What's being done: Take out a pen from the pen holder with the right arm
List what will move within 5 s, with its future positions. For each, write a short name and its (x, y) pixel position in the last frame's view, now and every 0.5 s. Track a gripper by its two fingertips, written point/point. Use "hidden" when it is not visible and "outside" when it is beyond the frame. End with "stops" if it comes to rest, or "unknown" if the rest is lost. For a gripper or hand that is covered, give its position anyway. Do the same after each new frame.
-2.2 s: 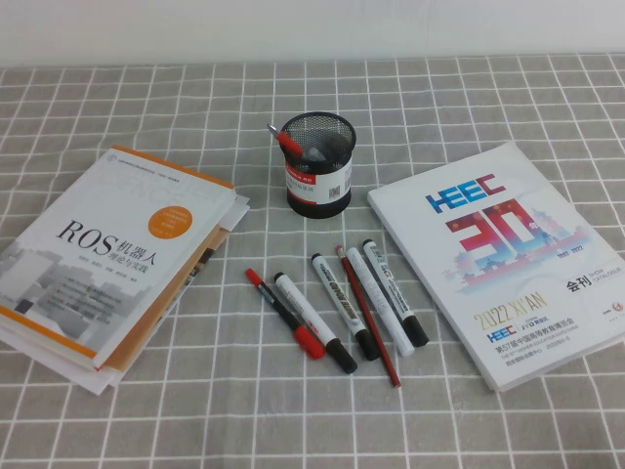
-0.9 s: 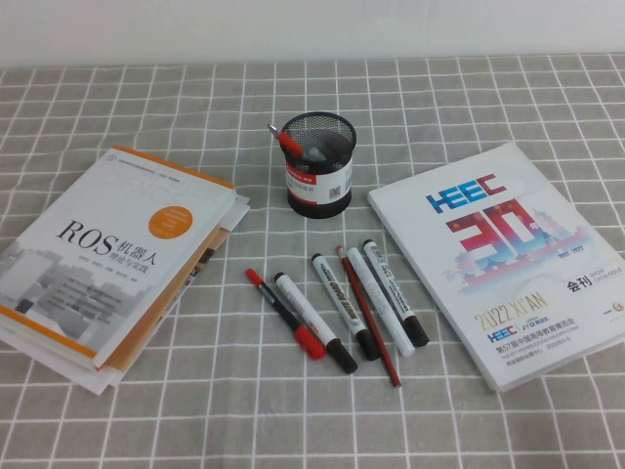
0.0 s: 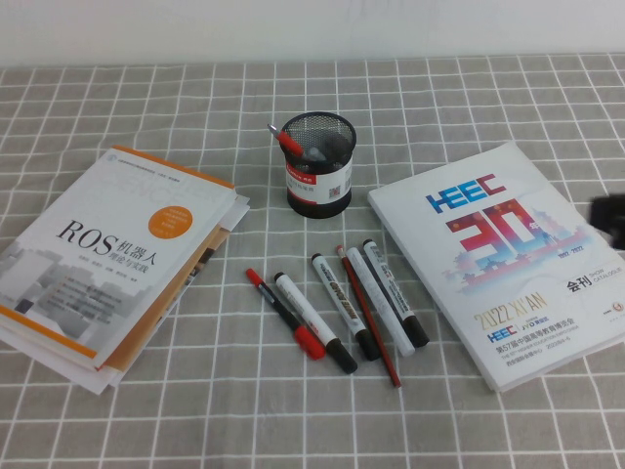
right gripper: (592, 217)/(595, 201) (397, 204)/(396, 193) (339, 223)/(341, 214) (309, 241)/(317, 237) (315, 216)/(330, 200) (322, 190)/(343, 162) (324, 168)/(349, 131) (307, 165)/(334, 129) (299, 161)/(323, 127) (296, 165)/(316, 140) (300, 158)/(313, 138)

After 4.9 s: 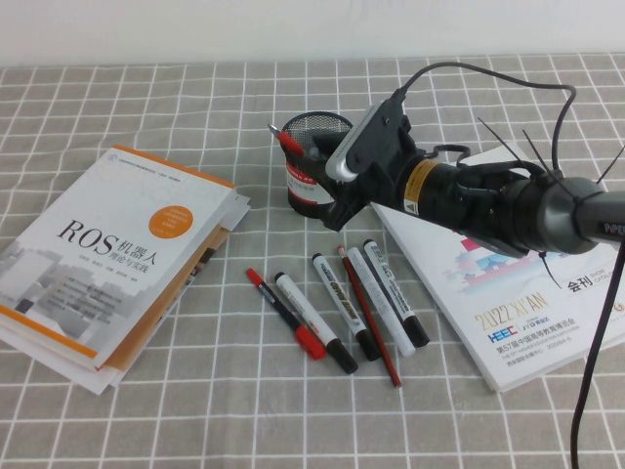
grey pen: (318, 170) (318, 170) (310, 168) (318, 65) (416, 94) (438, 240) (348, 324) (290, 330) (272, 339) (259, 352) (259, 352)
black mesh pen holder: (318, 165) (318, 165) (299, 179) stops
red pen with silver tip: (301, 155) (301, 155) (282, 170) stops
right gripper: (299, 159)/(313, 139) (305, 153)/(311, 137) (303, 138)/(311, 125) (305, 33)/(317, 19) (405, 51)/(411, 40) (426, 186)/(432, 176) (325, 271)/(336, 264) (258, 286)/(271, 279) (256, 278)/(274, 272) (274, 258)/(300, 254) (384, 237)/(394, 225)

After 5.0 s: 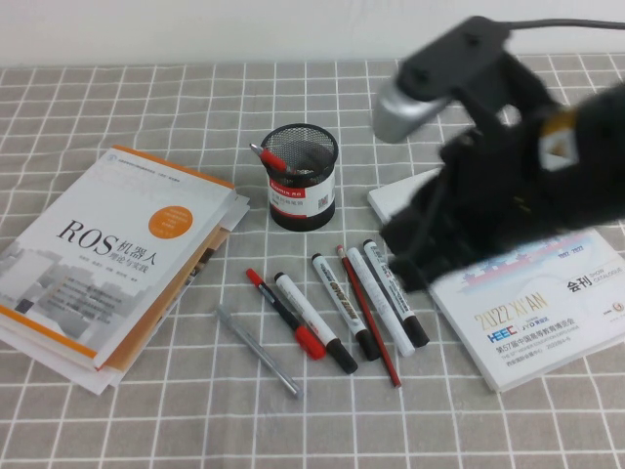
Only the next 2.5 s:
right gripper: (384, 237)/(394, 225) (445, 297)/(455, 284) outside outside outside outside

